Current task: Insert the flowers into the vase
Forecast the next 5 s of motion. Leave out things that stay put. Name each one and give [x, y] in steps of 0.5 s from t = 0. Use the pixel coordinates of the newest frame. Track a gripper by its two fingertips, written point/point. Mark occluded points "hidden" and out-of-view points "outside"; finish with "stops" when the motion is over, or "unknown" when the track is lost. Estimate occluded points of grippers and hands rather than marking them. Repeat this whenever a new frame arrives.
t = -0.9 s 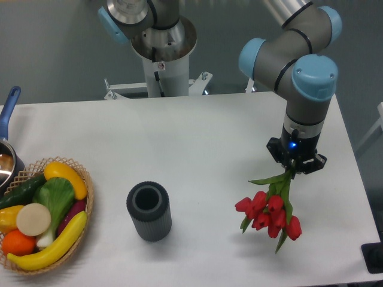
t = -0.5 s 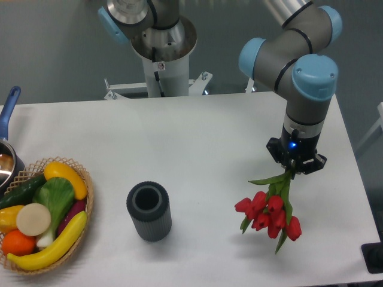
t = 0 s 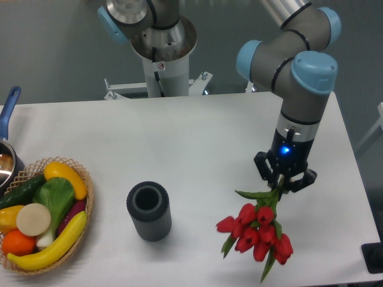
red tulip bouquet: [259, 228] [211, 238] [140, 201] [112, 175] [112, 172] [114, 181] [123, 192] [133, 203] [133, 203] [135, 200] [136, 197]
gripper: [275, 198]/[275, 198] [224, 219]/[224, 219] [152, 208]/[152, 208] [130, 187]/[129, 186] [127, 187]/[126, 186] [132, 197]/[128, 192] [140, 207]/[132, 195] [154, 209]/[140, 191] [167, 202]/[143, 172] [221, 166]/[189, 146] [304, 158]/[268, 148]

